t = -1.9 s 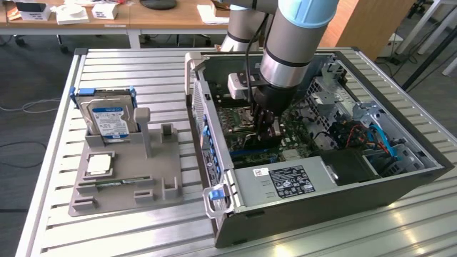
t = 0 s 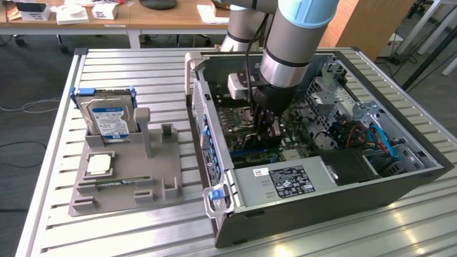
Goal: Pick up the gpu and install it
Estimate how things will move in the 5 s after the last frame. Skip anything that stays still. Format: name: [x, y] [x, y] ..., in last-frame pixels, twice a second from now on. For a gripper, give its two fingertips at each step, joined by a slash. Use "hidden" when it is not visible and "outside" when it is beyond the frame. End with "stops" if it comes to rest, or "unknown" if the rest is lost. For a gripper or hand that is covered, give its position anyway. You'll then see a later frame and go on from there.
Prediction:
black robot gripper: [261, 141]/[260, 136] [261, 141]/[260, 136] [261, 141]/[260, 136] [261, 141]/[260, 136] [261, 142]/[259, 135] [261, 143]/[259, 134] [261, 143]/[258, 133] [262, 142]/[258, 132] [262, 142]/[258, 130] [263, 138]/[259, 126] [264, 133]/[260, 122]

